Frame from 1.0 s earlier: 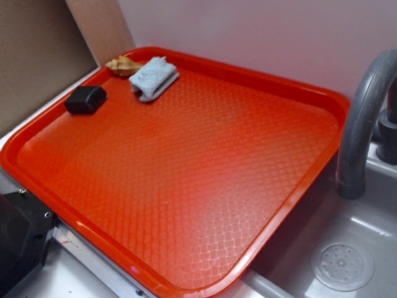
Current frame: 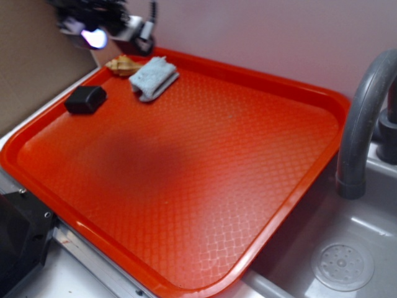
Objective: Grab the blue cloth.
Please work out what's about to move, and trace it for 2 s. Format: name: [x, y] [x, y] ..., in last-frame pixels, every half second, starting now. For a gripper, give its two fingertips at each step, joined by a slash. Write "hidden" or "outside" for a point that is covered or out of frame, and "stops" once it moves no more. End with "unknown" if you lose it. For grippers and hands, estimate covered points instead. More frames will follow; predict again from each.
robot's right gripper: [106, 51]/[142, 57] [131, 67]/[161, 73] [151, 72]/[182, 76] [162, 82]/[185, 85] [159, 86]/[171, 88]

